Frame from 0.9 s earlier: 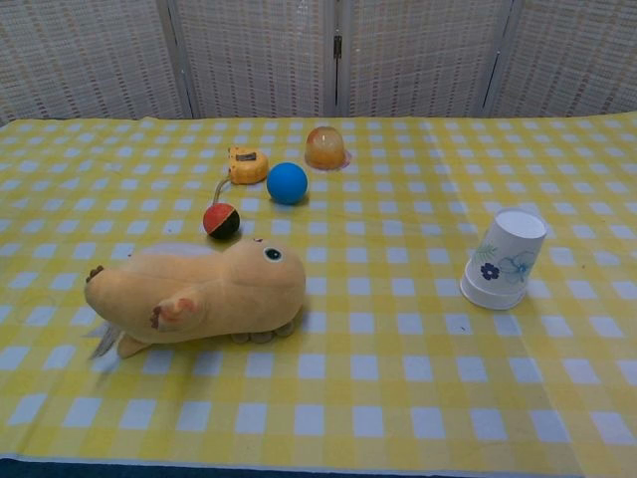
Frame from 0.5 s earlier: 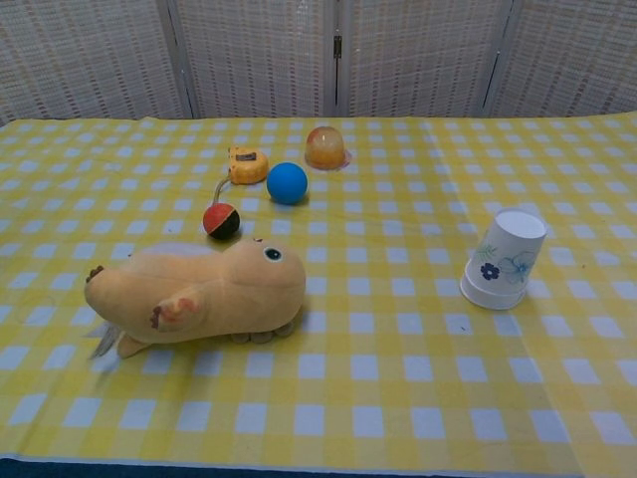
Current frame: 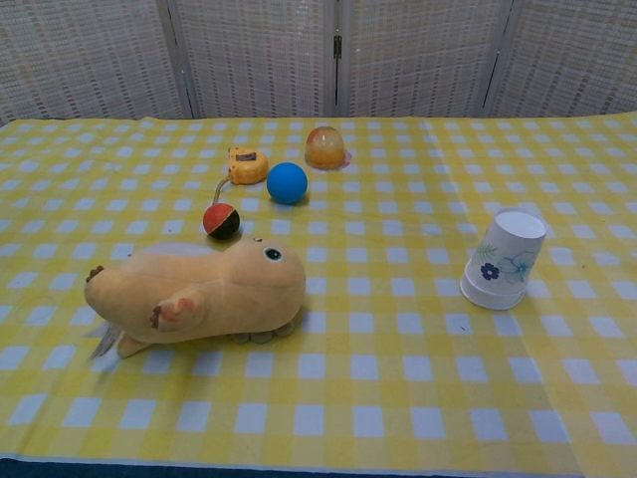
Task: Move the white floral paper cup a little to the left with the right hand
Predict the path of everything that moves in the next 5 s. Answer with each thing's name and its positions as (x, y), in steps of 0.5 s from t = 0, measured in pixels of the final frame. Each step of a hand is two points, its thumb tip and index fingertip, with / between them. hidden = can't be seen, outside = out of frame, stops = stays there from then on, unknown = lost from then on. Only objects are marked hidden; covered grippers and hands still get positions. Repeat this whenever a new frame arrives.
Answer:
white floral paper cup: (507, 253) (507, 253) (507, 253) (507, 253) (506, 252) (507, 234) (519, 173) (461, 214) (429, 245) (433, 256) (431, 261)
black and silver robot hand: outside (610, 250)/(539, 172) (546, 249)/(488, 191) (545, 246)/(494, 204) (538, 238)/(496, 211) (542, 219)/(499, 191) (566, 156)/(514, 123) (499, 198)/(453, 169) (458, 229)/(418, 202) (462, 236)/(422, 210) (480, 221)/(437, 190)

